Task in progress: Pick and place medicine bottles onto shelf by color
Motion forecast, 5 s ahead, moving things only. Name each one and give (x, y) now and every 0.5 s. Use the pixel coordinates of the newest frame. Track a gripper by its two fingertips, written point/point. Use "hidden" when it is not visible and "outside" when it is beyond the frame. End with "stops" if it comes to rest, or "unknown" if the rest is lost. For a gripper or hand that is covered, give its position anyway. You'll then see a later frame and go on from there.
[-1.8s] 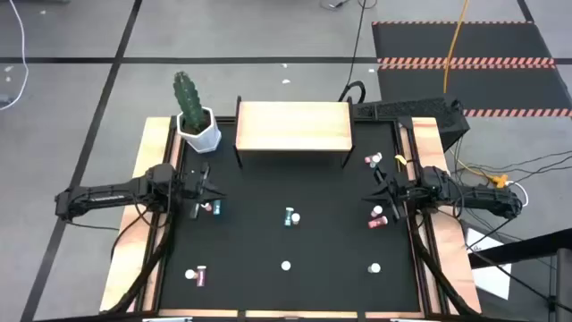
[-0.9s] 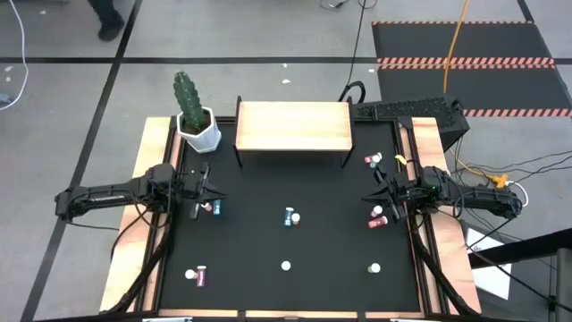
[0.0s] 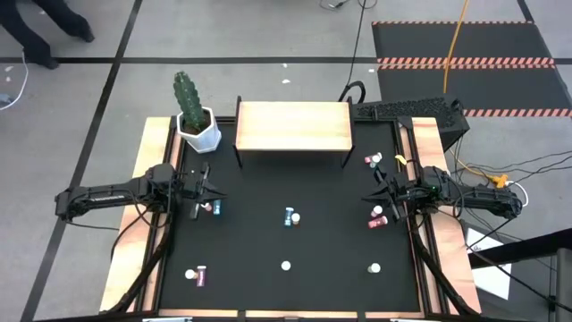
left gripper: (226, 194)/(224, 198) (226, 194)/(224, 198) (227, 191)/(226, 194) (229, 185)/(228, 187) (228, 182)/(228, 185) (227, 175)/(226, 178) (224, 164)/(223, 168) (220, 161)/(218, 168) (215, 160)/(210, 170) (219, 168)/(209, 178) (217, 187)/(202, 197)
right gripper: (361, 198)/(362, 200) (361, 198)/(362, 200) (361, 198)/(362, 200) (361, 198)/(362, 200) (361, 198)/(362, 200) (361, 198)/(362, 200) (363, 195)/(364, 197) (372, 183)/(374, 187) (379, 159)/(380, 168) (366, 142)/(368, 156) (335, 144)/(334, 155)

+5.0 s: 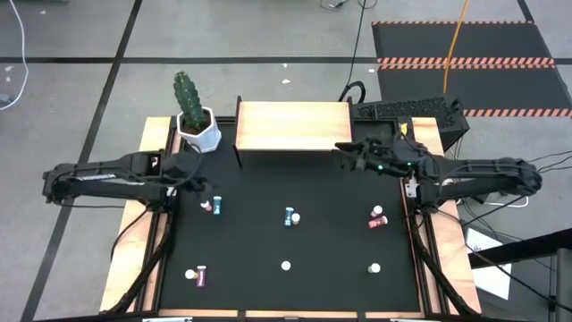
pink medicine bottle with white cap: (206, 205) (206, 205) (207, 205) (207, 206) (207, 207) (226, 181) (247, 139) (253, 108) stops
left gripper: (217, 187)/(202, 197) (215, 201)/(202, 207) (215, 204)/(203, 209) (214, 206)/(205, 210) (214, 208)/(206, 212) (231, 182)/(224, 186) (251, 140)/(244, 144) (257, 108)/(250, 113) (256, 106)/(249, 111) (256, 104)/(248, 109) (247, 106)/(235, 114)
right gripper: (335, 144)/(334, 155) (330, 150)/(330, 159) (330, 150)/(330, 159) (331, 149)/(331, 159) (332, 148)/(332, 158) (341, 145)/(340, 156) (344, 146)/(342, 157) (346, 143)/(343, 154) (347, 141)/(343, 150) stops

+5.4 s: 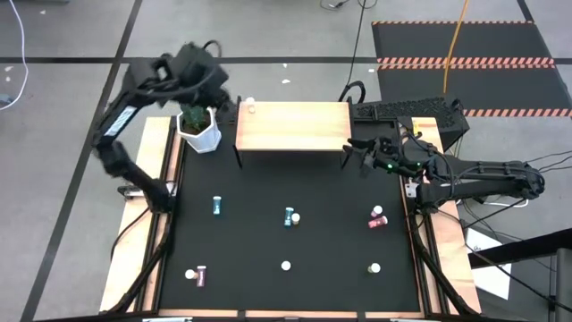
teal medicine bottle with white cap: (217, 206) (217, 206) (217, 206) (217, 206) (217, 206) (217, 206) hidden hidden (273, 199) (282, 175) (283, 160)
left gripper: (238, 107)/(223, 119) (220, 162)/(206, 170) (223, 190)/(206, 193) (225, 201)/(209, 202) (225, 209)/(209, 210) (223, 209)/(212, 210) (227, 208)/(219, 210) (245, 205)/(238, 209) (269, 200)/(265, 208) (283, 175)/(280, 184) (283, 158)/(282, 167)
right gripper: (347, 140)/(343, 148) (346, 141)/(342, 150) (346, 142)/(342, 151) (345, 143)/(342, 151) (346, 141)/(342, 150) (345, 143)/(342, 152) (342, 153)/(341, 162) (339, 160)/(338, 169) (336, 162)/(336, 173) (308, 149)/(309, 166) (287, 145)/(288, 165)

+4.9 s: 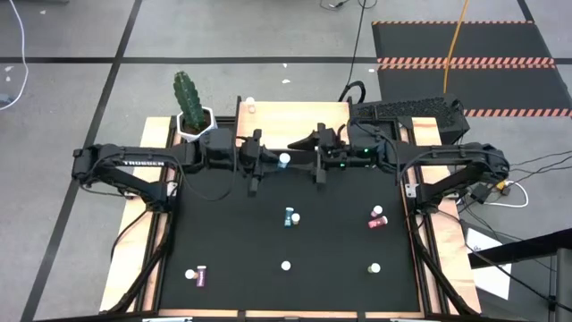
teal medicine bottle with white cap: (283, 161) (282, 155) (281, 147) (281, 147) (281, 146) (280, 128) (278, 113) (277, 107) stops
left gripper: (283, 159)/(282, 168) (283, 153)/(281, 162) (281, 146)/(279, 154) (281, 146)/(279, 154) (279, 144)/(277, 154) (265, 135)/(262, 153) (249, 135)/(244, 155) (239, 142)/(231, 161) (234, 147)/(223, 165) (237, 147)/(224, 165) (240, 148)/(226, 165)
right gripper: (287, 146)/(289, 166) (285, 139)/(286, 159) (281, 132)/(280, 150) (279, 137)/(280, 150) (279, 137)/(280, 147) (280, 119)/(278, 129) (279, 105)/(276, 114) (277, 101)/(275, 109) stops

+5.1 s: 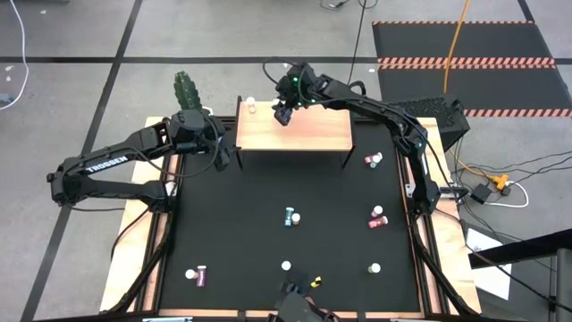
left gripper: (240, 148)/(226, 165) (240, 148)/(224, 165) (227, 181)/(210, 191) (212, 207)/(196, 213) (229, 233)/(213, 234) (256, 234)/(243, 241) (271, 236)/(268, 249) (263, 252)/(258, 266) (256, 249)/(251, 263) (258, 245)/(253, 259) (268, 249)/(265, 262)
right gripper: (277, 98)/(273, 108) (283, 86)/(277, 98) (299, 112)/(294, 126) (315, 155)/(315, 170) (317, 182)/(321, 196) (318, 190)/(320, 201) (323, 203)/(322, 212) (306, 227)/(304, 237) (325, 237)/(323, 248) (342, 241)/(340, 252) (349, 235)/(349, 247)

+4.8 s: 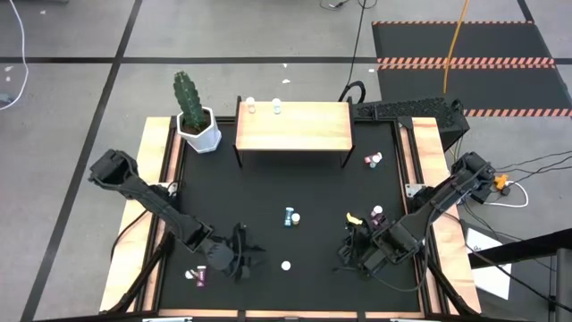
magenta medicine bottle with white cap: (376, 211) hidden hidden hidden hidden hidden hidden hidden hidden hidden (327, 219)
left gripper: (266, 250)/(263, 263) (270, 249)/(269, 260) (270, 247)/(269, 259) (271, 245)/(268, 258) (270, 247)/(267, 259) (271, 245)/(268, 258) (270, 250)/(267, 262) (270, 250)/(268, 263) (272, 248)/(269, 260) (277, 234)/(274, 247) (287, 220)/(285, 238)
right gripper: (341, 242)/(339, 254) (362, 224)/(364, 237) (365, 218)/(367, 232) (367, 213)/(371, 227) (370, 209)/(373, 223) (370, 208)/(373, 221) (371, 209)/(374, 219) (369, 211)/(372, 220) (364, 212)/(367, 221) (345, 214)/(349, 223) (325, 215)/(329, 224)

